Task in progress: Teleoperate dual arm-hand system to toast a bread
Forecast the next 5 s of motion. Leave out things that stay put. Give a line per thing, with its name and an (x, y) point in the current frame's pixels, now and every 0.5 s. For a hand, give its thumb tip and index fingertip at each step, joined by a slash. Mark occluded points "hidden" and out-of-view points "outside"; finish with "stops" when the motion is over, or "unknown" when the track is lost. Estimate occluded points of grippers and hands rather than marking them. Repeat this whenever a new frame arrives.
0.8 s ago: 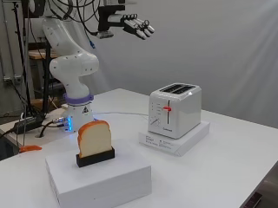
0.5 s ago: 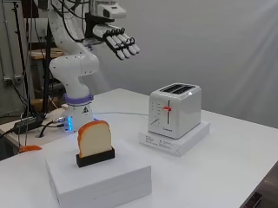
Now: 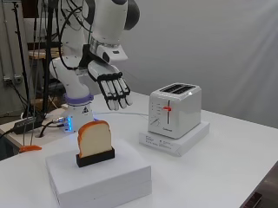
slice of bread: (95, 140) (94, 140) (130, 116) (167, 91) (185, 81) (175, 80) (177, 73) (177, 73) (180, 82) (182, 92) (182, 91)
five-fingered robot hand: (116, 95)/(131, 104) (95, 129)/(103, 136) (128, 106)/(140, 114) (161, 83)/(177, 91) (176, 76)/(195, 82) (162, 74)/(182, 78) (166, 67)/(185, 71) (169, 65)/(188, 71) (174, 68)/(194, 73) (173, 66)/(191, 71) (160, 99)/(177, 108)

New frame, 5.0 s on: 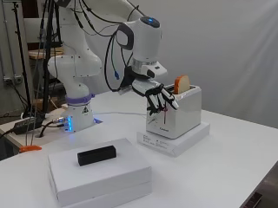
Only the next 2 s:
slice of bread: (182, 91) (182, 91) (182, 95) (182, 98) (182, 100)
red toaster lever: (163, 108) (163, 110) (163, 114) (164, 118) (164, 120)
five-fingered robot hand: (160, 99)/(177, 108) (158, 105)/(174, 114) (163, 81)/(179, 89) (168, 58)/(184, 64) (171, 44)/(187, 49)

